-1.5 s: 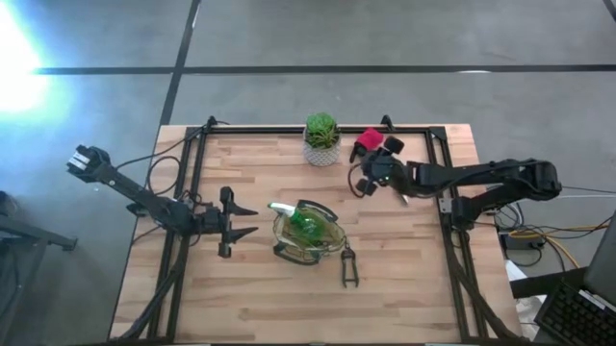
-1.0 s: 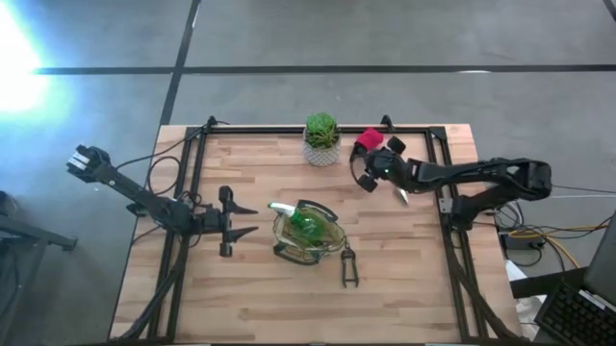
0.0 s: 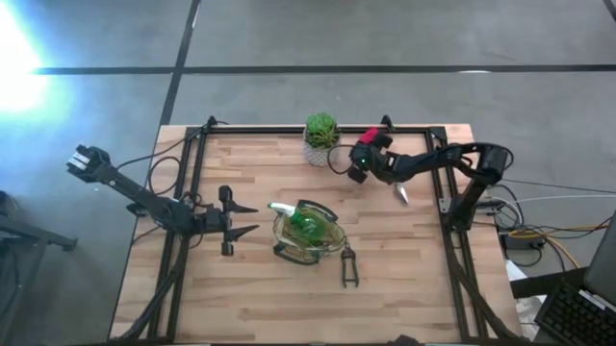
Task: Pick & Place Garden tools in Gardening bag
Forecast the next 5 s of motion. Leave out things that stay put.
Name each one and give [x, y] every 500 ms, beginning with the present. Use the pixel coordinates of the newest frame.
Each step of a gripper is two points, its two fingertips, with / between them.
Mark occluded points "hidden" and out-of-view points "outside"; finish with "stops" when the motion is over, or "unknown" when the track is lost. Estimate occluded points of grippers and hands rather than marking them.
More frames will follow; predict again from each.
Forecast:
red and black gardening gloves: [366, 143] hidden hidden hidden [363, 175] [358, 184] [341, 205] [323, 228] [321, 235] [323, 236] [327, 235]
robot's right gripper: [358, 152]/[362, 146] [364, 151]/[365, 150] [358, 151]/[358, 151] [364, 153]/[364, 153] [364, 164]/[364, 164] [360, 179]/[360, 179] [349, 201]/[349, 201] [324, 222]/[324, 222] [319, 229]/[319, 229] [322, 230]/[322, 230] [326, 233]/[326, 233]

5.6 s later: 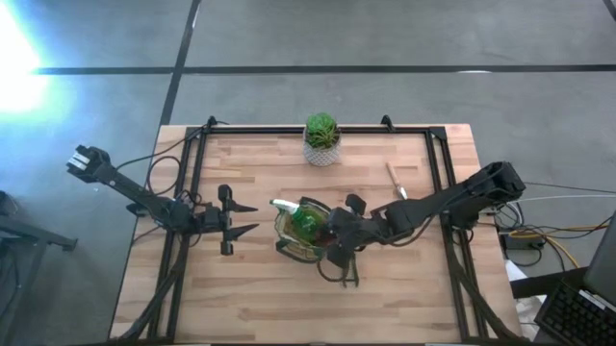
robot's right gripper: [326, 229]/[326, 229] [324, 230]/[324, 230] [321, 232]/[323, 225] [325, 232]/[327, 221] [360, 207]/[365, 199] [381, 188]/[387, 182] [387, 181]/[393, 176] [388, 175]/[393, 171] [387, 171]/[392, 167] stops

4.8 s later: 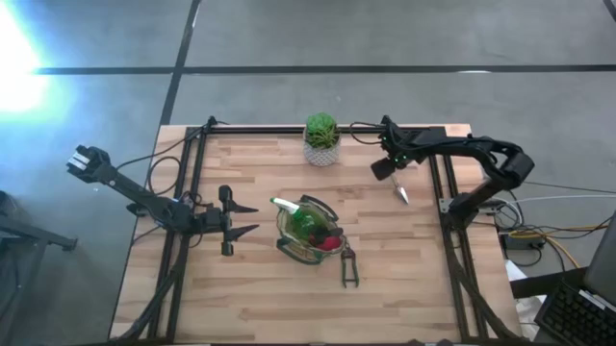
small wooden-handled trowel: [398, 184] [398, 182] [398, 180] [388, 176] [374, 171] [362, 181] [351, 194] [328, 198] [303, 200] stops
robot's left gripper: [259, 211]/[259, 225] [259, 211]/[259, 225] [259, 211]/[259, 225] [259, 211]/[259, 225] [259, 211]/[259, 225] [259, 211]/[259, 225] [258, 211]/[259, 225] [258, 209]/[259, 224] [263, 192]/[265, 207] [290, 184]/[296, 205] [302, 186]/[307, 208]
robot's right gripper: [385, 168]/[391, 165] [386, 168]/[389, 167] [383, 167]/[385, 166] [370, 158]/[371, 156] [367, 159]/[369, 157] [358, 168]/[359, 165] [350, 184]/[350, 181] [330, 186]/[330, 183] [301, 194]/[301, 191] stops

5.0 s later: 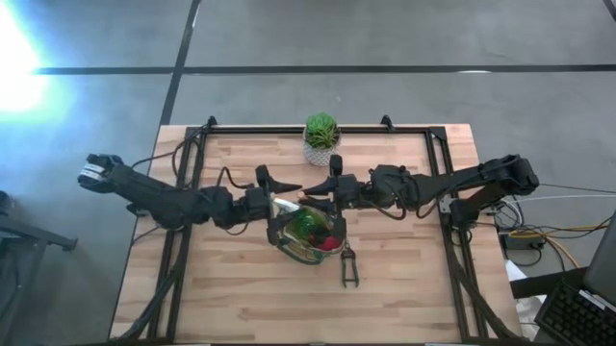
small wooden-handled trowel: [302, 205] [302, 206] [302, 207] [302, 208] [290, 210] [274, 215] [265, 220] [267, 216] [270, 213] [272, 214] [275, 215]
robot's left gripper: [302, 186]/[307, 208] [310, 189]/[315, 210] [312, 198]/[313, 205] [312, 199]/[313, 205] [303, 199]/[304, 205] [281, 220]/[280, 226] [271, 214]/[269, 220] [273, 208]/[272, 214] [273, 206]/[272, 212] [278, 212]/[276, 217] [282, 213]/[280, 218]
robot's right gripper: [300, 199]/[300, 195] [300, 199]/[300, 196] [300, 202]/[300, 199] [300, 205]/[300, 200] [319, 205]/[319, 186] [339, 196]/[342, 182] [349, 193]/[351, 181] stops

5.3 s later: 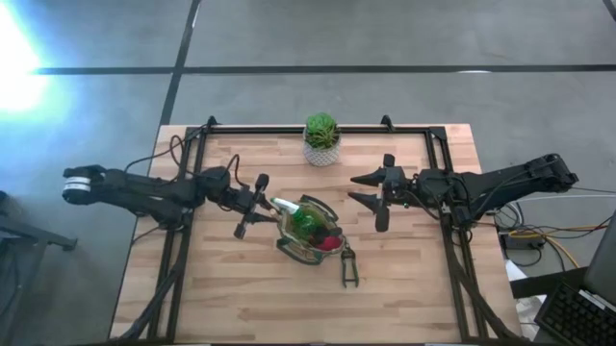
robot's left gripper: [282, 216]/[280, 221] [286, 216]/[284, 220] [287, 215]/[285, 219] [287, 215]/[285, 220] [287, 214]/[285, 219] [287, 214]/[285, 219] [288, 210]/[284, 221] [286, 211]/[282, 222] [277, 213]/[273, 223] [265, 205]/[262, 217] [261, 203]/[257, 215]
robot's right gripper: [348, 193]/[351, 181] [348, 193]/[351, 181] [348, 193]/[351, 181] [348, 194]/[351, 181] [348, 194]/[351, 181] [348, 194]/[351, 181] [348, 194]/[351, 181] [348, 194]/[351, 181] [348, 194]/[351, 181] [349, 196]/[351, 185] [361, 240]/[359, 227]

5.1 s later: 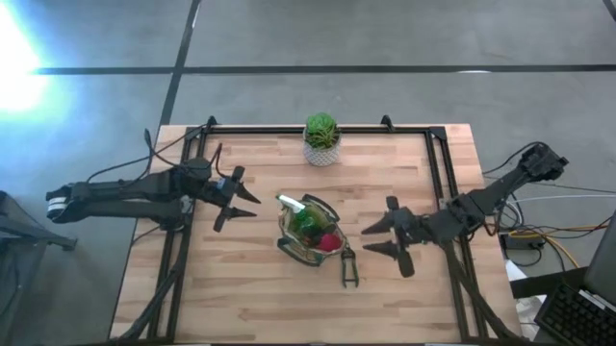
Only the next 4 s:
robot's right gripper: [363, 246]/[362, 233] [362, 257]/[363, 247] [346, 282]/[350, 274] [349, 280]/[359, 276] [348, 276]/[359, 274] [352, 285]/[363, 283] [353, 275]/[363, 273] [352, 261]/[361, 258] [351, 261]/[357, 260]

